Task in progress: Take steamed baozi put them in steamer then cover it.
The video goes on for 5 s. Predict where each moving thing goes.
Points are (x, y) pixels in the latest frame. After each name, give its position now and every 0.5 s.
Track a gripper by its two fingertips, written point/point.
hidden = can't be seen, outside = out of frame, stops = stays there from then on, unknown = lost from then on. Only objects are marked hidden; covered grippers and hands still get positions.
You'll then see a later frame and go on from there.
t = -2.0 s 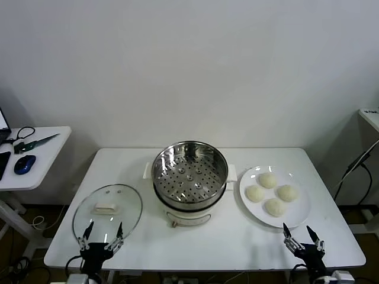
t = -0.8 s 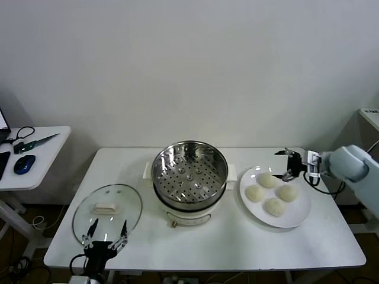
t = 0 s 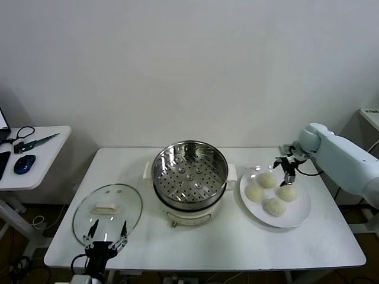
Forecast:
white baozi: (268, 180) (267, 180) (266, 178) (246, 142) (212, 147) (194, 157) (189, 162) stops
robot's right gripper: (273, 170)/(279, 188) (268, 173)/(272, 189) (268, 170)/(271, 184) (238, 127)/(246, 142) (194, 146)/(211, 154) (185, 158)/(201, 161) (182, 161)/(200, 165) (191, 142)/(211, 152) (255, 151)/(266, 171) (264, 178)/(268, 198) (259, 185)/(261, 204)

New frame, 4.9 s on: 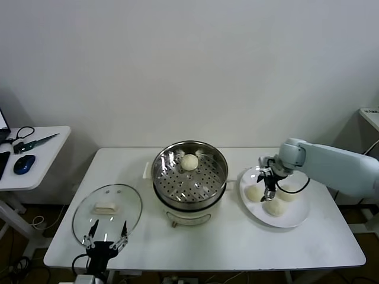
white baozi: (255, 193) (254, 190) (249, 171) (226, 143) (195, 159) (173, 173) (171, 177) stops
robot's right gripper: (259, 185)/(262, 204) (257, 187)/(258, 201) (256, 161)/(258, 175) (212, 135)/(214, 153) (183, 156)/(185, 173) (175, 167)/(177, 183) (179, 160)/(182, 181) (245, 156)/(252, 177) (277, 183)/(283, 204) (276, 195)/(281, 215) (275, 198)/(280, 217)

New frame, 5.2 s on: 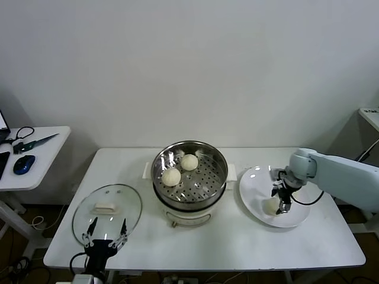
white baozi: (274, 206) (273, 203) (269, 188) (222, 161) (194, 170) (187, 189) (188, 193) stops
robot's left gripper: (97, 218)/(125, 219) (97, 218)/(125, 219) (98, 216)/(126, 217) (97, 215)/(126, 216) (91, 213)/(120, 214) (90, 215)/(118, 215) (89, 215)/(118, 215) (92, 213)/(121, 213) (94, 215)/(122, 215) (93, 219)/(121, 220) (93, 220)/(121, 220)
robot's right gripper: (274, 199)/(279, 216) (274, 198)/(278, 215) (266, 177)/(273, 193) (214, 138)/(229, 153) (180, 172)/(199, 180) (181, 190)/(200, 194) (184, 181)/(207, 187) (251, 145)/(268, 163) (290, 166)/(298, 186) (291, 181)/(297, 200) (289, 187)/(293, 204)

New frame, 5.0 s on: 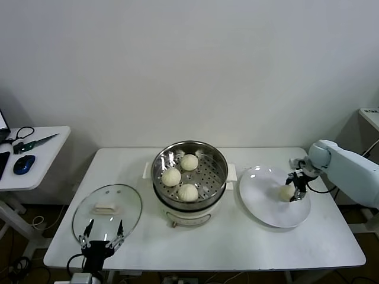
white baozi: (287, 193) (284, 177) (240, 144) (208, 160) (208, 174) (208, 175) stops
robot's left gripper: (93, 220)/(121, 220) (96, 218)/(123, 218) (97, 214)/(125, 214) (93, 214)/(122, 215) (94, 214)/(122, 214) (93, 213)/(122, 213) (94, 208)/(123, 208) (100, 203)/(127, 205) (96, 202)/(124, 206) (80, 194)/(101, 205) (88, 204)/(99, 216)
robot's right gripper: (289, 187)/(293, 204) (285, 172)/(289, 187) (239, 136)/(243, 154) (209, 154)/(212, 172) (211, 168)/(214, 185) (207, 162)/(210, 183) (213, 122)/(207, 142) (265, 111)/(247, 125) (306, 164)/(284, 168) (314, 213)/(290, 212) (318, 229)/(293, 226)

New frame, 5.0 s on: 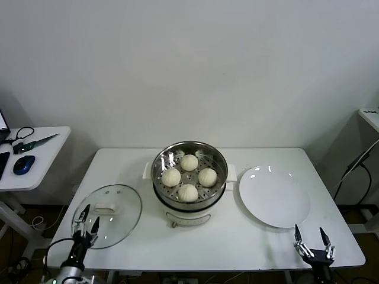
glass lid with white handle: (107, 216) (107, 216) (107, 216) (105, 209) (100, 193) (108, 176) (145, 164) (181, 163) (190, 167) (190, 169) (189, 172)
robot's left gripper: (89, 204)/(99, 216) (96, 198)/(104, 210) (99, 194)/(104, 204) (101, 198)/(102, 201) (97, 189)/(98, 190) (91, 153)/(92, 155) (134, 140)/(135, 141) (177, 141)/(177, 143) (187, 146)/(188, 148) (186, 151)/(186, 153) (185, 154)/(185, 156)
robot's right gripper: (318, 230)/(293, 227) (320, 236)/(295, 232) (321, 238)/(295, 233) (319, 237)/(294, 233) (319, 235)/(293, 230) (317, 231)/(291, 227) (313, 224)/(287, 221) (315, 223)/(289, 220) (316, 225)/(290, 222) stops

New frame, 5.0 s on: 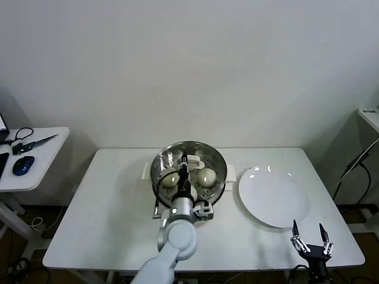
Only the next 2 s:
robot's left gripper: (185, 154)/(185, 156) (176, 152)/(181, 165) (142, 154)/(162, 169) (103, 182)/(129, 188) (94, 203)/(119, 203)
robot's right gripper: (318, 226)/(292, 222) (313, 224)/(288, 220) (310, 222)/(285, 218) (308, 224)/(283, 220) (307, 225)/(282, 222)

